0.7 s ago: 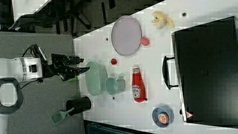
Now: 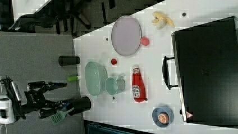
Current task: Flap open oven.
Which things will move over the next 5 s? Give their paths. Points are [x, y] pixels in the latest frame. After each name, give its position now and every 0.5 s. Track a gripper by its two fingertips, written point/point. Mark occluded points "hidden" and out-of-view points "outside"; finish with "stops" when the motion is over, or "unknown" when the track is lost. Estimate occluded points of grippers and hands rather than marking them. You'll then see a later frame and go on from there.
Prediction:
oven door with black handle: [176, 73] [176, 73] [176, 73] [176, 73] [176, 73] [176, 73] [174, 73] [171, 72] [168, 72] stops
black two-finger gripper: [67, 84]/[73, 100] [87, 82]/[92, 92] [107, 79]/[111, 84] [136, 78]/[136, 80] [171, 77]/[167, 79] [176, 77]/[171, 78] [173, 75]/[168, 76] [167, 74]/[163, 75] [161, 72]/[158, 73] [158, 71]/[155, 72] [155, 71]/[153, 71]

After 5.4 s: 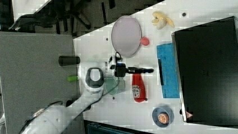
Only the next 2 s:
black two-finger gripper: [154, 70]/[151, 71] [119, 62]/[120, 65] [106, 71]/[108, 74] [94, 80]/[95, 84] [87, 85]/[89, 88]

